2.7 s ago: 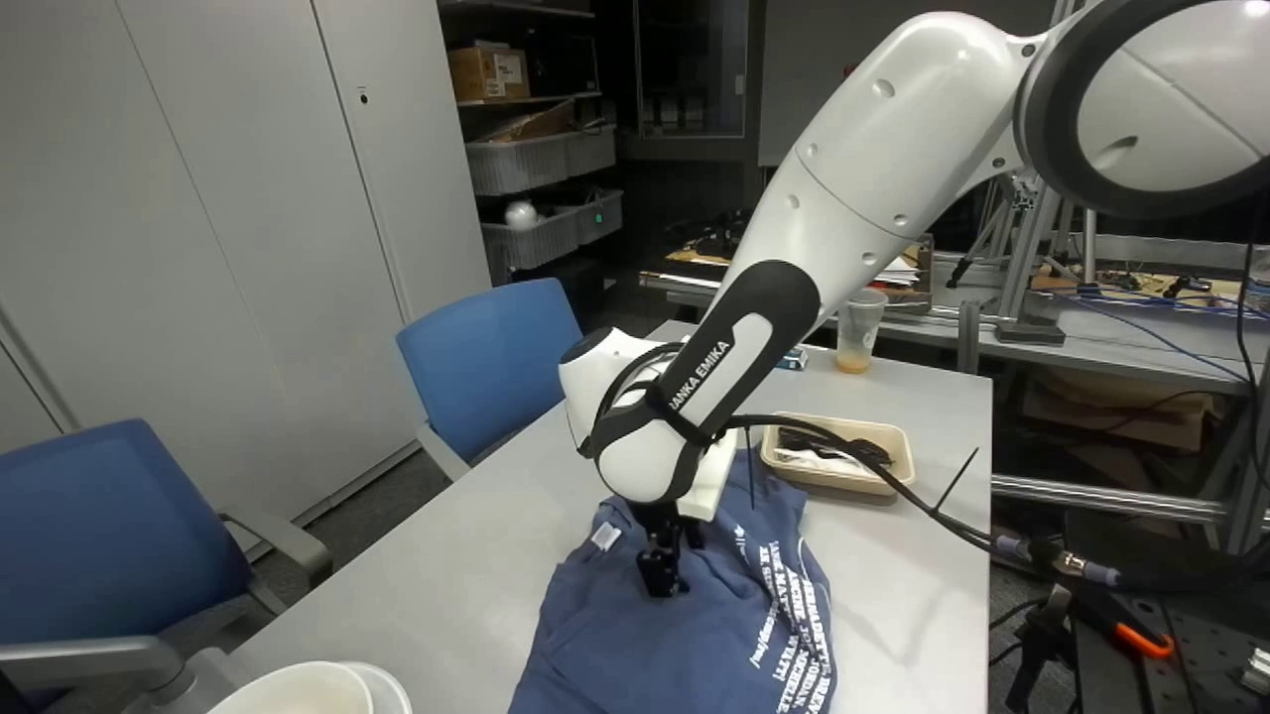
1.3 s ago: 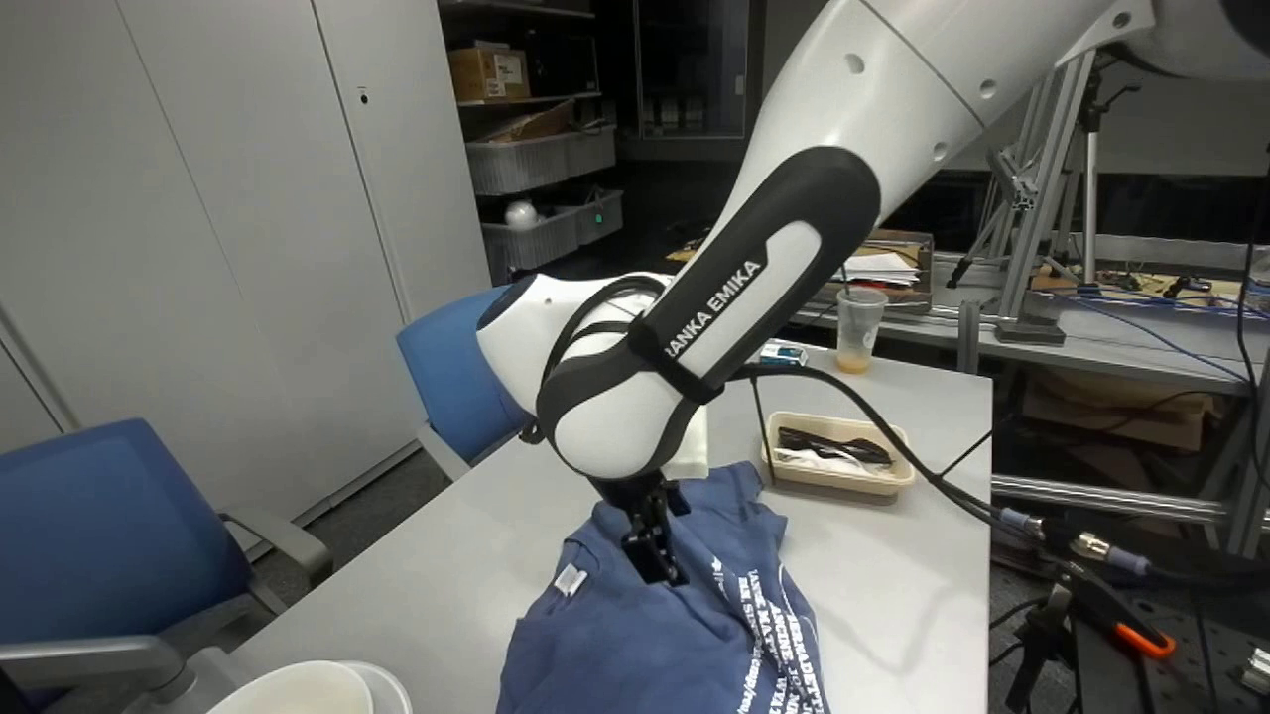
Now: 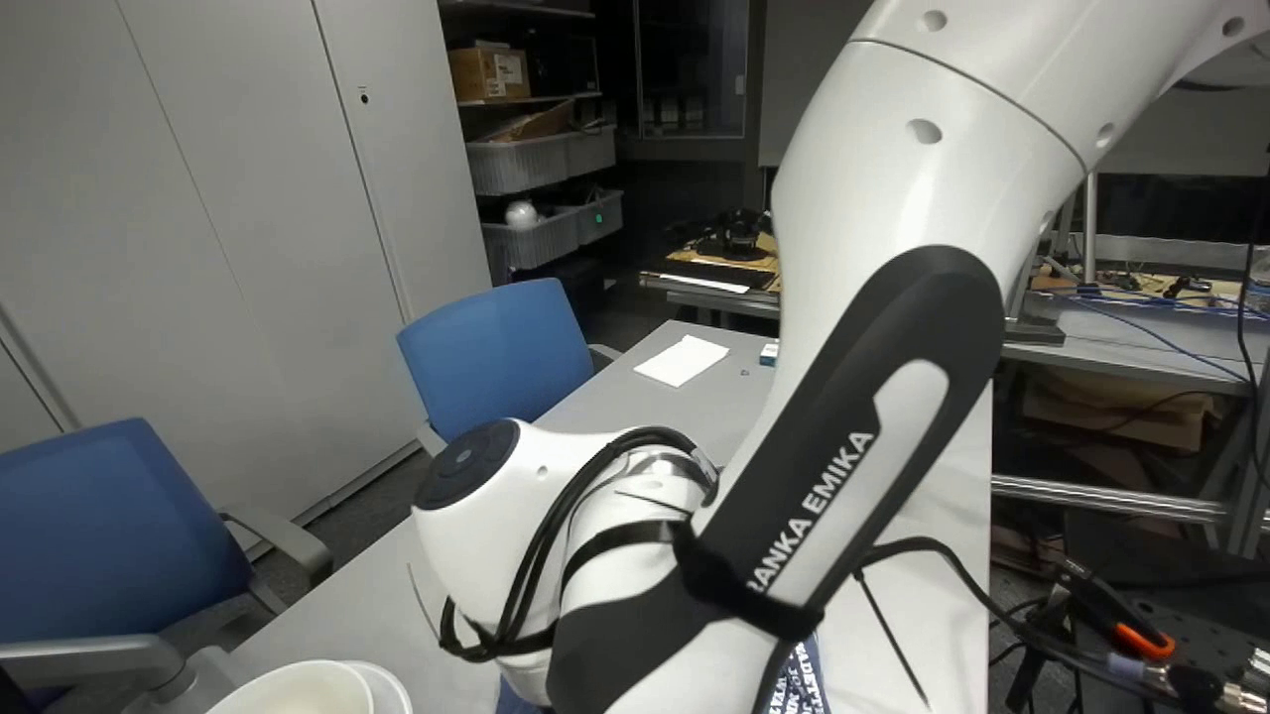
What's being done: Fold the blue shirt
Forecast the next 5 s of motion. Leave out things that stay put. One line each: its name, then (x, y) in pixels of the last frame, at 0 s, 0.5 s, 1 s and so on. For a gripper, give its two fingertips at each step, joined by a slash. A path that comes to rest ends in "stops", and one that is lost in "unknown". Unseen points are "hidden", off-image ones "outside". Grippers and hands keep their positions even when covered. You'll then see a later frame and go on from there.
blue shirt: (661, 625) (659, 625) (657, 625) (654, 624) (647, 610) (639, 596) (667, 567) stops
gripper: (625, 701)/outside outside outside outside (568, 693)/(565, 709) (595, 543)/(592, 555) (663, 471)/(660, 479) (697, 451)/(685, 481) (675, 406)/(651, 460) (649, 448)/(625, 510) (649, 526)/(632, 592)

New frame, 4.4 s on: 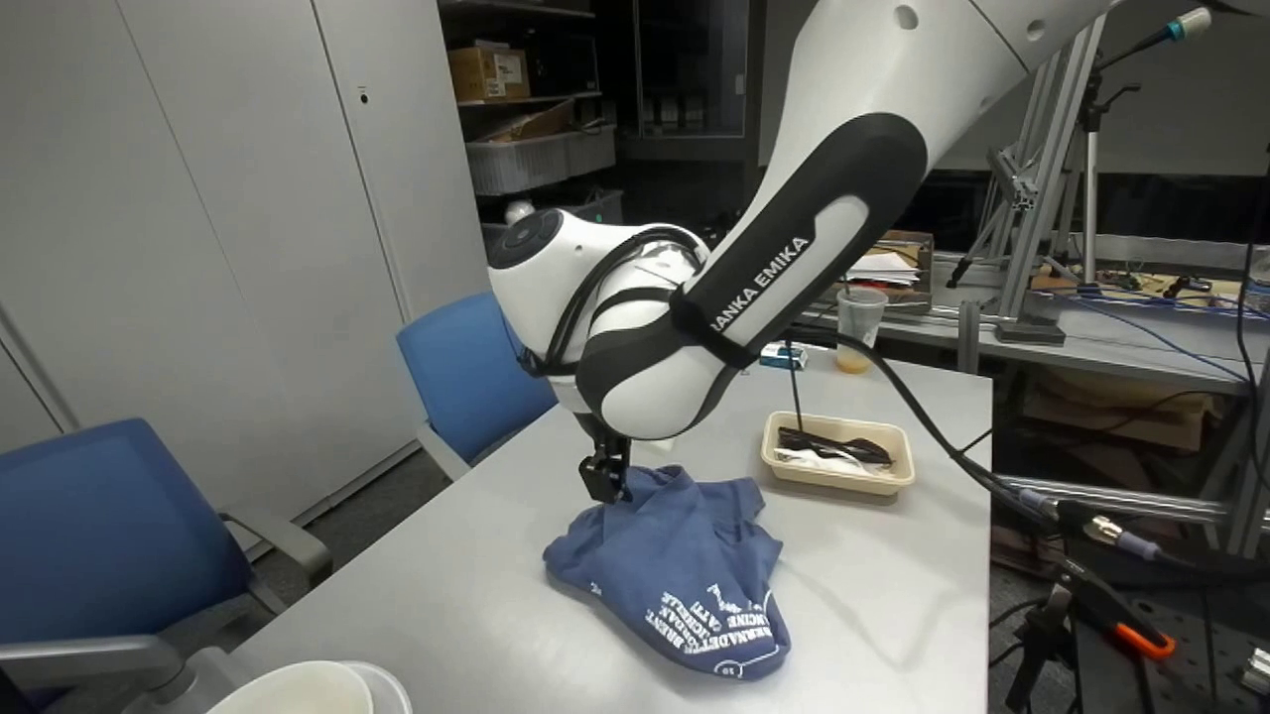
blue shirt: (671, 565) (671, 565) (671, 565) (671, 565) (672, 564) (677, 561) (679, 561) (700, 557) (712, 555) stops
gripper: (652, 434)/(627, 494) (650, 510)/(631, 578) (639, 564)/(626, 628) (625, 581)/(619, 613) (616, 583)/(616, 585) (649, 555)/(648, 557) (739, 516)/(738, 518) (813, 490)/(812, 492) (841, 468)/(836, 494) (816, 448)/(799, 507) (793, 493)/(781, 561)

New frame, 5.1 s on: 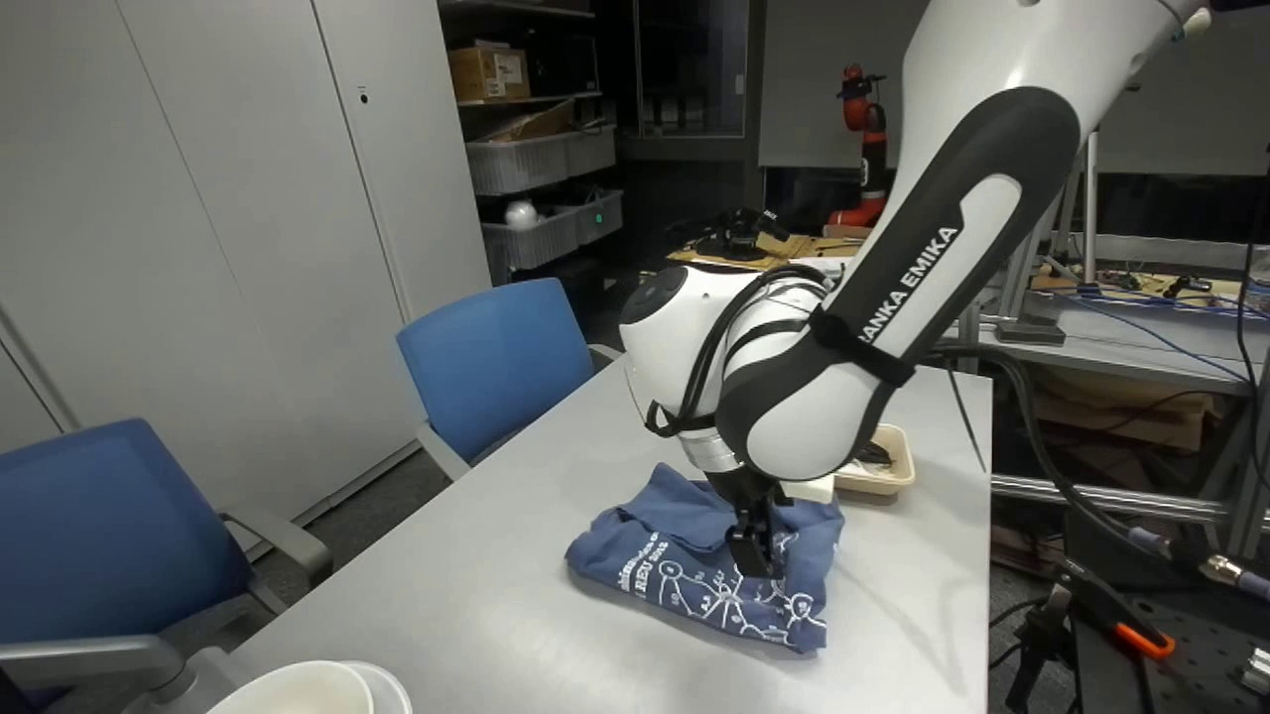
gripper: (785, 504)/(775, 571) (789, 523)/(781, 582) (826, 523)/(820, 579) (807, 504)/(804, 560) (747, 491)/(752, 551) (740, 495)/(752, 551) (733, 509)/(739, 537) (729, 511)/(730, 513) (759, 463)/(758, 465) (793, 463)/(789, 472) (789, 444)/(772, 484)

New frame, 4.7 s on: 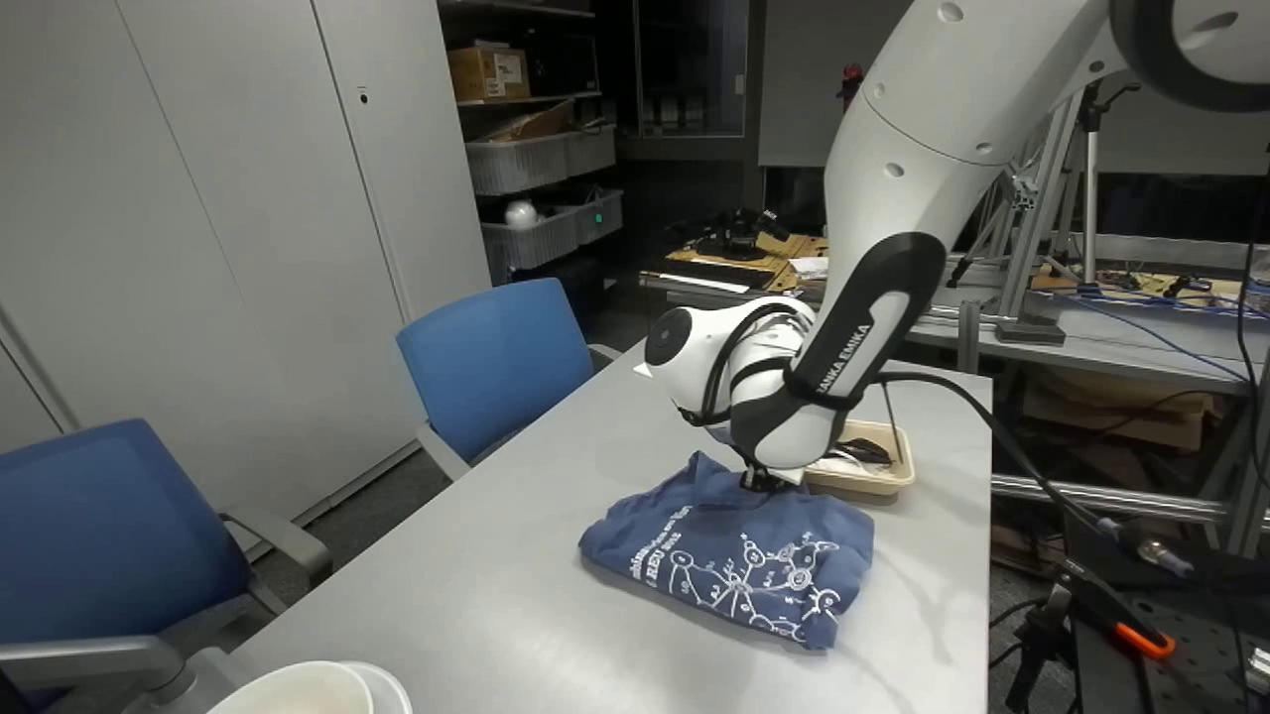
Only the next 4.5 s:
blue shirt: (734, 547) (734, 547) (734, 547) (729, 554) (724, 561) (704, 574) (675, 591) stops
gripper: (796, 460)/(788, 480) (776, 431)/(756, 481) (739, 466)/(724, 522) (738, 500)/(726, 555) (727, 522)/(713, 577) (688, 551)/(668, 606) (659, 553)/(637, 610) (660, 480)/(641, 538) (703, 446)/(687, 510) (758, 441)/(741, 509)

